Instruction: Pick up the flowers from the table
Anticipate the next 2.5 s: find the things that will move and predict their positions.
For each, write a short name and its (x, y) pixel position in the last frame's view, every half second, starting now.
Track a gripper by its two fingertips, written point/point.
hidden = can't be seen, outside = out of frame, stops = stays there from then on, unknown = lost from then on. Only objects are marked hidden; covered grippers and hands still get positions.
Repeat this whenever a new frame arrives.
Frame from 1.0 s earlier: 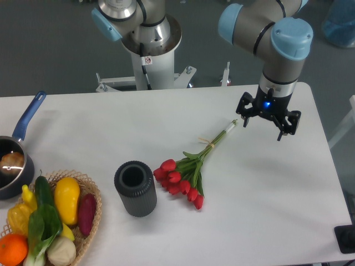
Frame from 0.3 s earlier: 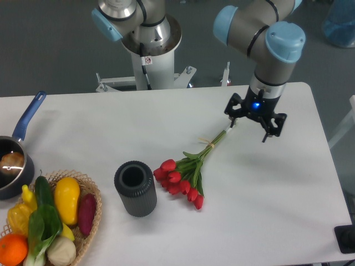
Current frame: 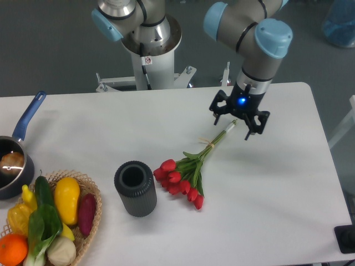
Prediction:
bunch of red tulips: (191, 168) (191, 168) (191, 168) (192, 169) (198, 176) (206, 183)
gripper: (244, 137)/(215, 123) (220, 146)/(194, 130) (208, 164)/(184, 149) (203, 172)/(180, 156) (196, 172)/(190, 169) (205, 176)/(205, 176)

